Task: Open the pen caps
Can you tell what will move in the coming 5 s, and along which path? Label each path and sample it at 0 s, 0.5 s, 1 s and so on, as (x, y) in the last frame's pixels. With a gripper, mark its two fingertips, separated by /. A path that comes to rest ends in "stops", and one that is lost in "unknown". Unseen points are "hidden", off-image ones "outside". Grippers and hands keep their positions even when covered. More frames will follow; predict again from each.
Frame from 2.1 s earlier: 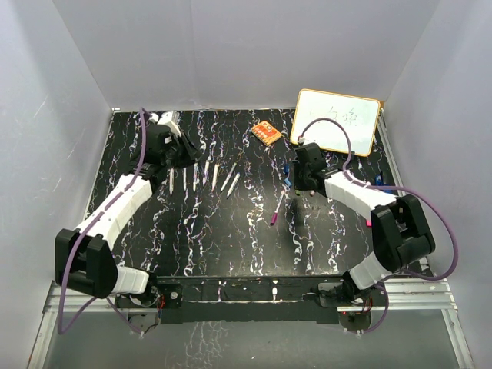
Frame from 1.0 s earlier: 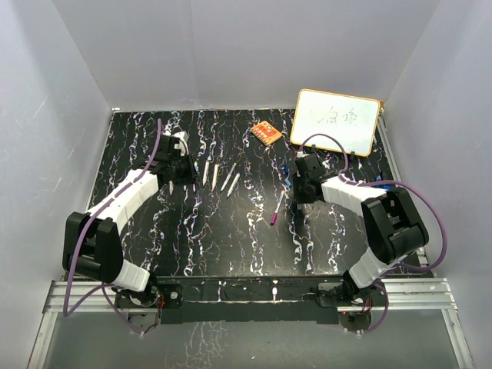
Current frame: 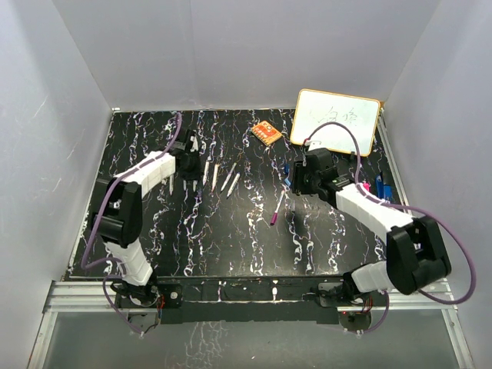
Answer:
white pen body with magenta tip: (278, 205) (278, 205) (278, 205) (278, 205) (278, 205) (278, 205) (278, 205) (277, 205) (270, 203) (265, 198) (260, 186)
magenta pen cap: (274, 219) (274, 219) (274, 219) (274, 219) (274, 219) (274, 219) (274, 219) (273, 219) (272, 217) (270, 214) (267, 206)
robot's left gripper: (199, 179)/(201, 178) (200, 173)/(202, 172) (200, 171)/(202, 171) (199, 169)/(203, 169) (199, 163)/(203, 163) (196, 133)/(209, 130) (200, 146)/(220, 145) (202, 150)/(221, 149) (205, 166)/(223, 164) (230, 186)/(245, 184) (246, 188)/(262, 186)
robot's right gripper: (291, 186)/(300, 185) (293, 181)/(302, 181) (293, 182)/(303, 181) (292, 182)/(302, 182) (287, 184)/(297, 183) (271, 201)/(282, 199) (270, 203)/(281, 202) (269, 206)/(279, 205) (268, 204)/(270, 203) (263, 198)/(266, 197) (259, 189)/(261, 188)

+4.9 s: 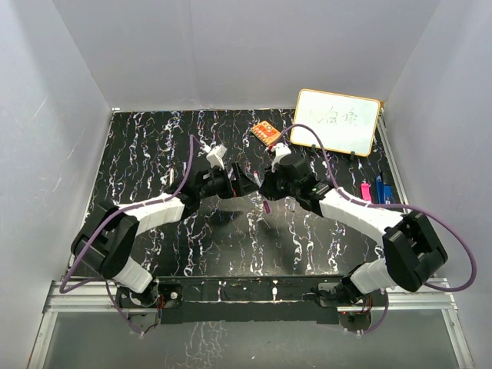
white pen body with magenta tip: (260, 187) (262, 185) (259, 185) (258, 187) (257, 185) (256, 183) (255, 183) (254, 182) (253, 179) (252, 179) (231, 164)
robot's left gripper: (243, 189)/(259, 187) (251, 187)/(265, 184) (246, 179)/(258, 174) (250, 176)/(259, 170) (256, 178)/(263, 174) (261, 179)/(263, 177) (261, 179)/(262, 178) (259, 176)/(260, 176) (258, 174)/(259, 174) (257, 172)/(258, 172) (243, 161)/(244, 160)
robot's right gripper: (260, 190)/(262, 189) (262, 187)/(264, 186) (259, 190)/(261, 189) (258, 189)/(260, 188) (257, 187)/(259, 186) (257, 187)/(259, 186) (253, 189)/(262, 184) (253, 195)/(264, 189) (253, 197)/(261, 193) (255, 198)/(258, 196) (246, 189)/(248, 187)

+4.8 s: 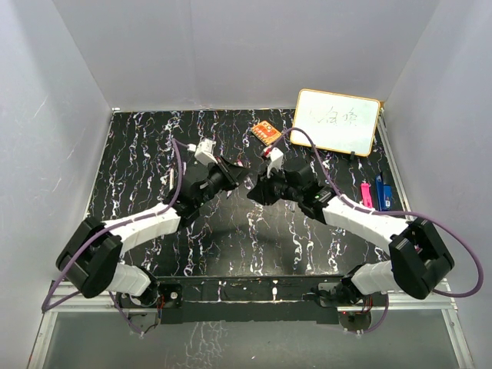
white pen body with magenta tip: (247, 176) (200, 140) (196, 141) (206, 161) (225, 186) (233, 191) (239, 190) (242, 186) (248, 184) (261, 188) (272, 192)
robot's left gripper: (247, 168)/(248, 167) (199, 126)/(200, 125) (193, 125)/(195, 124) (209, 156)/(210, 155) (229, 179)/(230, 179) (237, 183)/(238, 183) (243, 182)/(245, 182) (246, 180)/(247, 180) (245, 177)/(249, 177) (243, 177)/(248, 177) (235, 157)/(246, 158)
robot's right gripper: (249, 194)/(252, 193) (255, 199)/(258, 197) (267, 193)/(271, 192) (275, 196)/(279, 195) (277, 194)/(281, 194) (275, 194)/(284, 193) (277, 169)/(290, 168) (280, 169)/(295, 167) (281, 170)/(295, 169) (280, 171)/(295, 169) (271, 188)/(285, 185)

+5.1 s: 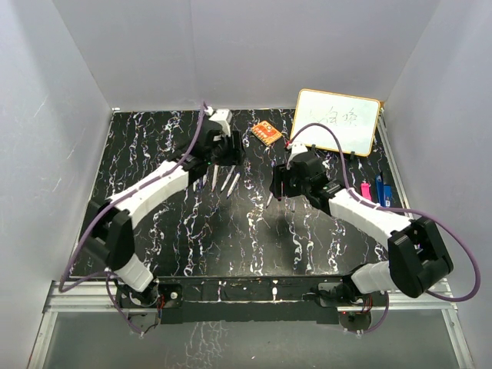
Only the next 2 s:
robot's left gripper: (233, 155)/(246, 155) (193, 163)/(219, 159) (162, 171)/(187, 159) (138, 197)/(159, 178) (118, 232)/(133, 206)
robot's right gripper: (271, 188)/(285, 185) (275, 173)/(303, 173) (300, 164)/(327, 175) (314, 165)/(339, 181) (335, 173)/(354, 196)

